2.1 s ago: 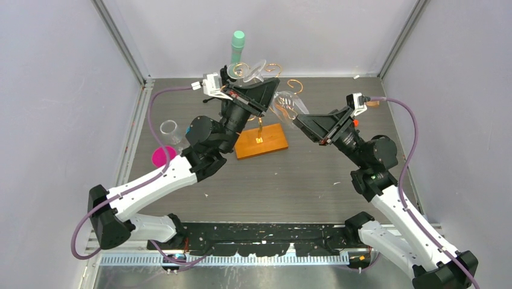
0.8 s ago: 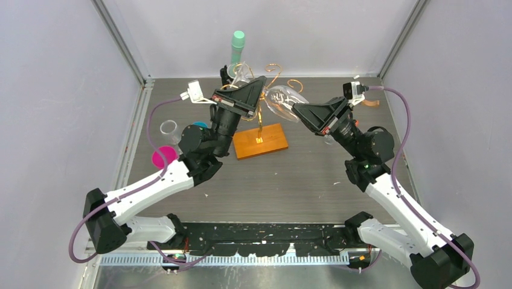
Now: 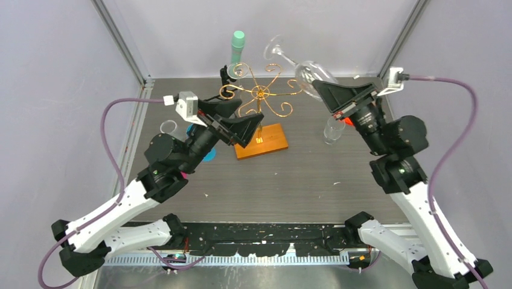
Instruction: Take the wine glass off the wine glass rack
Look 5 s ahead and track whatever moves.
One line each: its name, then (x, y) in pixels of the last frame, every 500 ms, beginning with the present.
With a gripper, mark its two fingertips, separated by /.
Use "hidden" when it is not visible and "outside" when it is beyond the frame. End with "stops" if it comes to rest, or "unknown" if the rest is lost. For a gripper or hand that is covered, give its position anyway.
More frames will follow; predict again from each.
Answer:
clear wine glass: (305, 72) (356, 90) (338, 129) (338, 147) stops
robot's left gripper: (242, 100)/(262, 113) (220, 113)/(245, 124) (218, 116)/(244, 128) (215, 116)/(242, 127) (209, 112)/(236, 120) (196, 94)/(221, 91) (211, 80)/(229, 72) (228, 72)/(236, 67) (232, 64)/(233, 63) stops
robot's right gripper: (317, 80)/(317, 80) (351, 94)/(353, 95) (334, 131)/(336, 131) (333, 146)/(335, 146) (330, 143)/(333, 143) (331, 132)/(340, 134) (324, 116)/(336, 120) (316, 115)/(326, 119) stops

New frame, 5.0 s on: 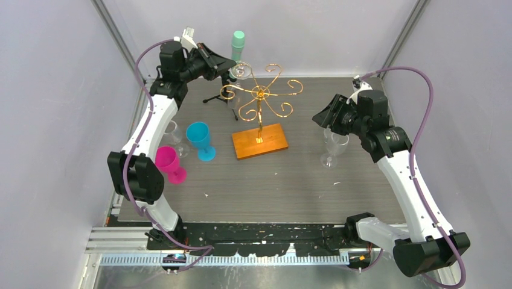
clear wine glass: (237, 87) (238, 83) (240, 79) (246, 82) (240, 84) (226, 86) (216, 103) (210, 127) (218, 138) (226, 142) (235, 138)
robot's left gripper: (235, 63)/(235, 63) (234, 59)/(234, 58) (234, 55)/(235, 54) (242, 58)/(242, 58) (237, 60)/(238, 60) (223, 61)/(223, 61) (198, 68)/(198, 68) (199, 99)/(199, 98) (214, 122)/(214, 121) (217, 119)/(217, 119) (218, 121)/(218, 112)
robot's right gripper: (314, 118)/(324, 122) (314, 118)/(324, 122) (314, 118)/(324, 122) (314, 118)/(324, 122) (315, 118)/(325, 122) (313, 117)/(324, 122) (299, 119)/(310, 122) (256, 135)/(265, 129) (222, 150)/(231, 138) (221, 141)/(223, 137) (222, 135)/(223, 134)

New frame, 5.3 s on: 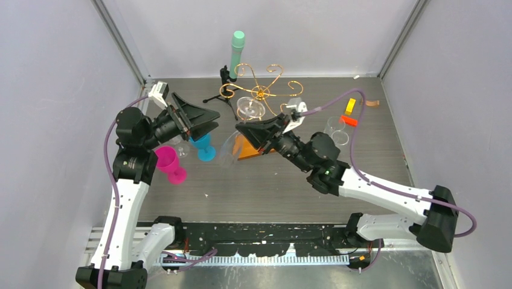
clear wine glass: (239, 135) (258, 114) (256, 106) (253, 105) (252, 105) (251, 105) (242, 117) (215, 145) (196, 163) (194, 161) (190, 162)
robot's left gripper: (217, 123)/(219, 113) (222, 126)/(221, 115) (223, 119)/(218, 111) (223, 110)/(219, 105) (221, 107)/(220, 106) (217, 98)/(216, 98) (222, 121)/(222, 121) (213, 148)/(213, 148) (201, 160)/(202, 160) (200, 153)/(203, 153) (185, 138)/(211, 140)
robot's right gripper: (238, 124)/(239, 123) (270, 100)/(271, 99) (272, 93)/(272, 93) (268, 92)/(268, 92) (268, 92)/(268, 92) (264, 102)/(271, 99) (288, 159)/(293, 132) (283, 138)/(297, 122) (296, 119)/(315, 111) (304, 115)/(324, 110) (311, 114)/(331, 110)

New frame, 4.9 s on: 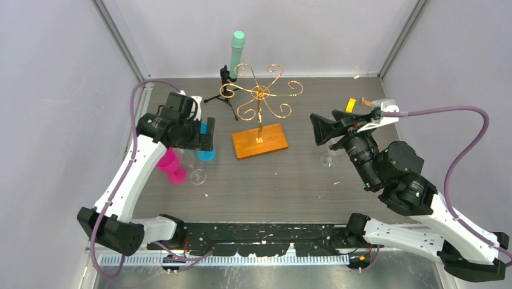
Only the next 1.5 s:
robot's left gripper: (186, 145)/(212, 147) (186, 131)/(212, 133) (157, 128)/(187, 130) (119, 139)/(153, 135)
robot's right gripper: (310, 114)/(330, 110) (315, 114)/(335, 110) (319, 114)/(342, 112) (378, 113)/(409, 121)

